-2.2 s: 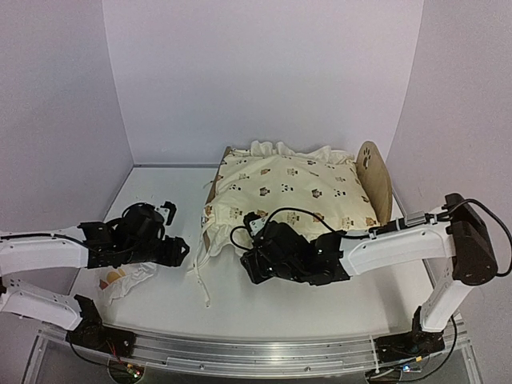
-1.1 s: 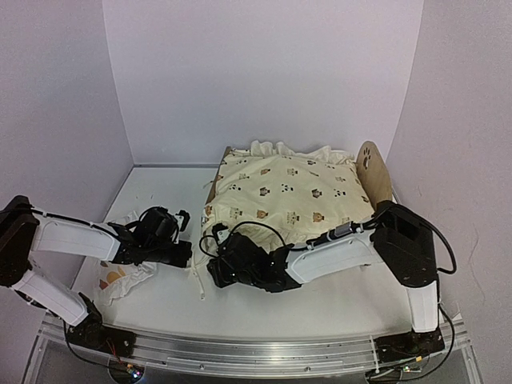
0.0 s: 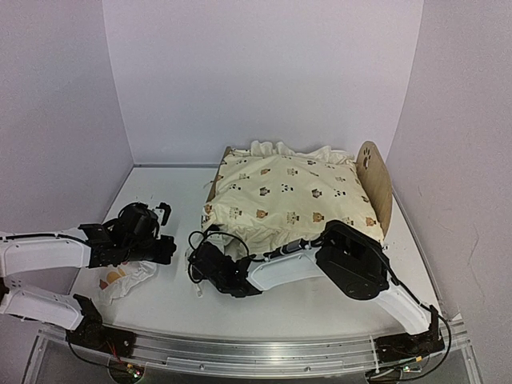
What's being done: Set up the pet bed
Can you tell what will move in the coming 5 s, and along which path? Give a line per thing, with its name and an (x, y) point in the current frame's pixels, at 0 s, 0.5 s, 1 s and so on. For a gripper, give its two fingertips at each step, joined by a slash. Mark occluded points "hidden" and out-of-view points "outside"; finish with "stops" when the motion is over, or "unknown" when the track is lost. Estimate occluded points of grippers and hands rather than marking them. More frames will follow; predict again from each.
robot's left gripper: (173, 248)/(174, 248) (171, 249)/(178, 250) (191, 271)/(201, 275) (196, 274)/(205, 278) (192, 274)/(202, 277) (190, 273)/(200, 276) (189, 272)/(199, 276) (189, 272)/(199, 276) (189, 272)/(198, 275) (189, 272)/(198, 275) (191, 279)/(201, 283)
robot's right gripper: (197, 257)/(209, 257) (209, 260)/(209, 260) (230, 277)/(230, 277) (220, 289)/(221, 288) (218, 300)/(230, 295) (210, 320)/(221, 312) (220, 315)/(226, 311) (219, 316)/(229, 308) (224, 313)/(233, 306) (228, 310)/(228, 310) (231, 284)/(231, 284)

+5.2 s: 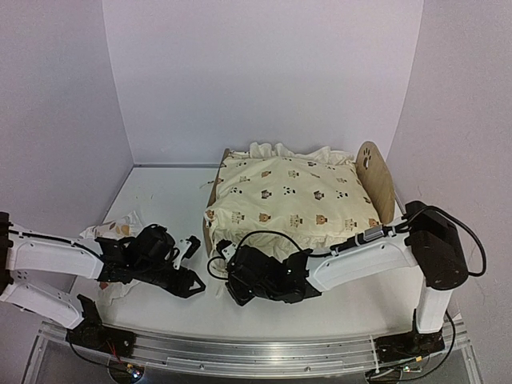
robot's left gripper: (193, 283)/(204, 288) (210, 283)/(222, 290) (211, 288)/(224, 294) (207, 284)/(220, 290) (220, 286)/(234, 293) (219, 288)/(230, 292) (221, 287)/(222, 287) (224, 285)/(224, 285) (218, 282)/(218, 282) (220, 280)/(220, 280) (216, 276)/(216, 276)
robot's right gripper: (233, 279)/(233, 279) (241, 280)/(241, 280) (245, 288)/(246, 288) (244, 286)/(244, 286) (244, 286)/(244, 286) (243, 289)/(243, 289) (243, 290)/(243, 290) (245, 292)/(245, 292) (240, 287)/(247, 284) (230, 283)/(238, 272) (227, 288)/(229, 272)

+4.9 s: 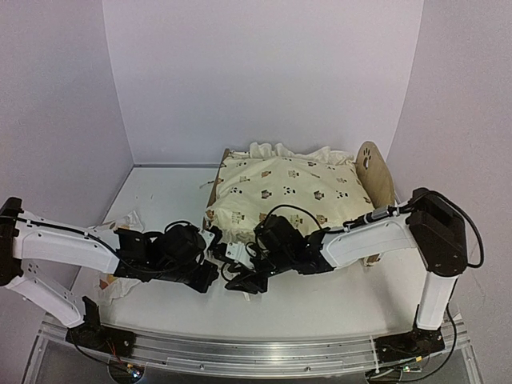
robot's left gripper: (216, 276)/(217, 276) (215, 273)/(215, 274) (215, 274)/(215, 274) (215, 273)/(215, 274) (215, 273)/(215, 273) (196, 254)/(214, 259) (197, 247)/(209, 249) (205, 253)/(213, 254) (211, 250)/(211, 250) (205, 242)/(205, 242) (201, 240)/(201, 240)
robot's right gripper: (227, 287)/(230, 271) (225, 288)/(227, 273) (222, 280)/(224, 263) (222, 274)/(224, 260) (220, 269)/(220, 266) (221, 265)/(221, 265) (224, 262)/(224, 261) (227, 262)/(227, 262) (226, 258)/(227, 257) (223, 250)/(223, 250) (223, 247)/(223, 247)

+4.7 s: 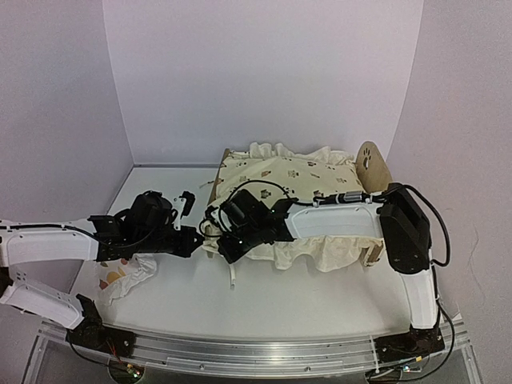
robot's left gripper: (202, 240)/(202, 240) (199, 240)/(199, 240) (197, 241)/(198, 241) (204, 247)/(204, 247) (206, 253)/(215, 255) (186, 244)/(201, 248) (184, 237)/(196, 238) (192, 231)/(204, 230) (197, 233)/(205, 232) (203, 231)/(203, 231) (203, 231)/(203, 231)

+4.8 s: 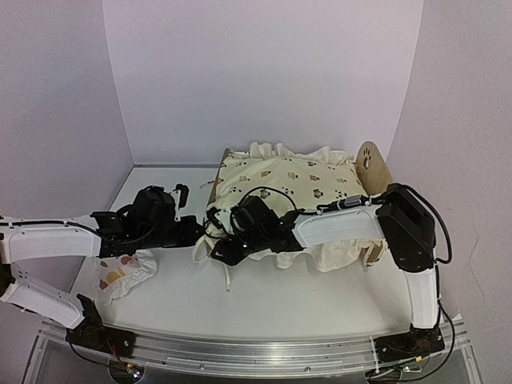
robot's left gripper: (203, 231)/(203, 231) (203, 230)/(203, 230) (203, 230)/(203, 230) (203, 230)/(203, 230) (200, 223)/(200, 223) (199, 211)/(201, 211) (201, 207)/(201, 207) (210, 180)/(210, 180) (212, 167)/(212, 167) (210, 171)/(210, 171) (188, 178)/(213, 179)
robot's right gripper: (214, 254)/(220, 251) (221, 262)/(232, 254) (224, 274)/(235, 264) (228, 270)/(229, 269) (239, 277)/(239, 277) (245, 282)/(245, 281) (249, 286)/(249, 286) (263, 293)/(263, 293) (259, 307)/(259, 306) (263, 321)/(264, 320) (271, 243)/(301, 217)

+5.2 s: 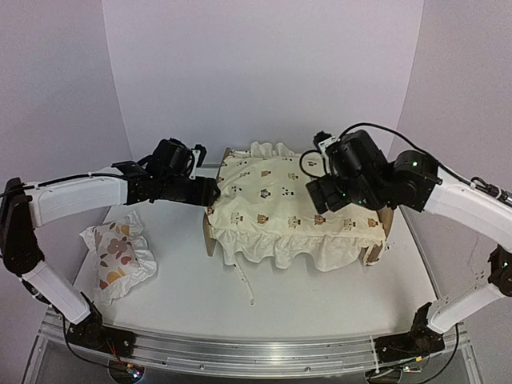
cream bear-print ruffled cushion: (291, 208) (287, 209) (280, 210) (262, 212) (252, 213) (245, 214) (245, 214) (245, 214) (244, 213) (238, 213) (232, 213)
wooden pet bed frame: (299, 207) (297, 208) (290, 209) (271, 210) (260, 210) (251, 210) (251, 210) (251, 210) (251, 210) (249, 211) (246, 212)
robot's left gripper: (196, 192)/(219, 194) (209, 209)/(225, 211) (205, 205)/(209, 206) (170, 218)/(179, 218) (146, 207)/(177, 209) (171, 159)/(204, 162) (305, 211)/(325, 238) (318, 231)/(325, 250) (317, 229)/(317, 229) (300, 204)/(300, 204) (289, 206)/(290, 206)
robot's right gripper: (311, 191)/(347, 173) (376, 184)/(408, 177) (375, 196)/(380, 196) (342, 190)/(346, 190) (322, 189)/(336, 188) (335, 195)/(361, 191) (356, 231)/(379, 227) (359, 236)/(382, 233) (350, 248)/(370, 244) (331, 233)/(343, 230) (311, 228)/(321, 225)

